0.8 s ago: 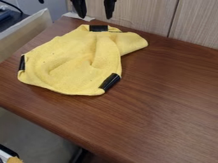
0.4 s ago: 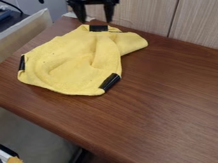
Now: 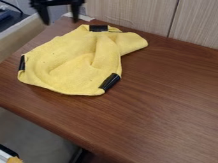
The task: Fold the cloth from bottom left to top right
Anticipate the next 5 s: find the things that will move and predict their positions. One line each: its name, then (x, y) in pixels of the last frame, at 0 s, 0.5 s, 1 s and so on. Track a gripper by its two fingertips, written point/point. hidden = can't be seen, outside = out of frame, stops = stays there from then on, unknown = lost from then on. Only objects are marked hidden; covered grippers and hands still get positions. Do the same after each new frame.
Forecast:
yellow cloth with black tape: (79, 60) (79, 60) (79, 60) (79, 60) (79, 60) (81, 59) (89, 58) (98, 57) (96, 58) (91, 59) (89, 60)
black robot gripper: (47, 25)/(75, 22) (16, 42)/(44, 39) (1, 67)/(29, 62) (13, 69)/(28, 67) (18, 69)/(26, 68) (20, 56)/(25, 56) (56, 35)/(60, 34) (99, 37)/(103, 37) (103, 47)/(114, 48) (99, 55)/(118, 57) (96, 60)/(121, 62)

